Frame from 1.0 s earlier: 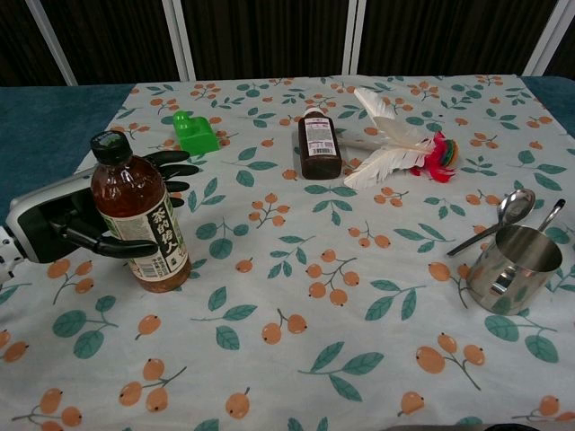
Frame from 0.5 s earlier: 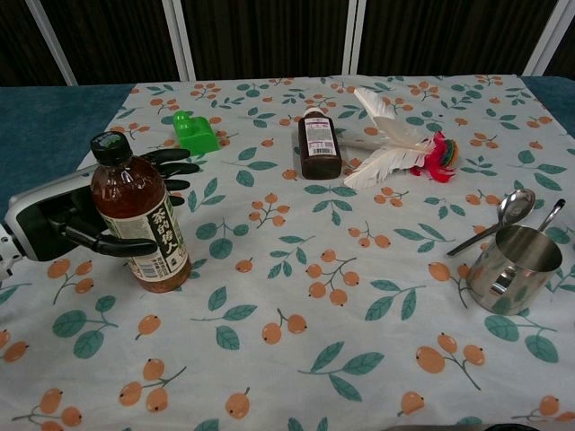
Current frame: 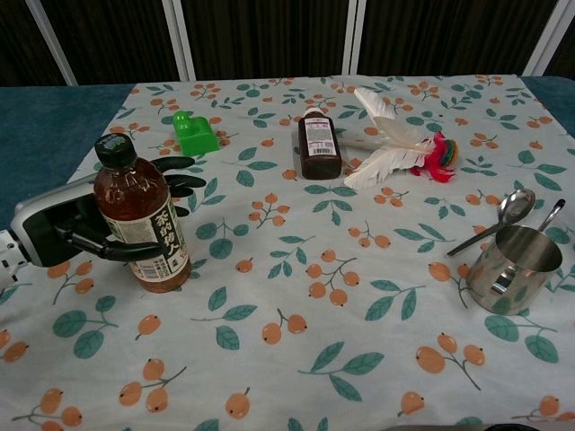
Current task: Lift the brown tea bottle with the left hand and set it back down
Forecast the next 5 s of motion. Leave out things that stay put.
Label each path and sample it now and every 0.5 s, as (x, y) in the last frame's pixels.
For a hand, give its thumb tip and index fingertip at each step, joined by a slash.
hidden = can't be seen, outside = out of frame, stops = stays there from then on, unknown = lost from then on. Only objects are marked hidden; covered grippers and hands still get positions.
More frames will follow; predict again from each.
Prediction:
brown tea bottle: (143, 220) (141, 211) (144, 136) (160, 46) (187, 41) (203, 47) (181, 49) (183, 127) (191, 144) (125, 24) (159, 90)
left robot hand: (164, 249)/(195, 162) (163, 225)/(193, 184) (173, 155)/(198, 117) (189, 79)/(213, 24) (211, 60)/(235, 7) (227, 24)/(256, 1) (192, 2)/(226, 0) (206, 162)/(231, 105) (217, 167)/(243, 136) (107, 28)/(168, 23) (172, 96)/(222, 70)

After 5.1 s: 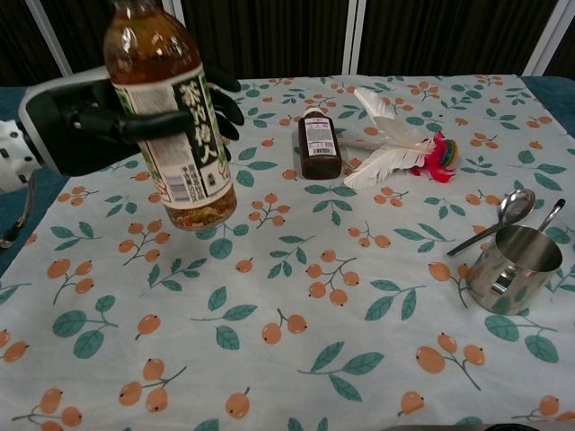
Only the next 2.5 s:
brown tea bottle: (171, 112) (205, 187) (198, 198) (189, 195) stops
left robot hand: (193, 119)/(239, 88) (231, 207)/(260, 167) (223, 221)/(245, 155) (163, 222)/(186, 130) (84, 186)/(106, 85) outside

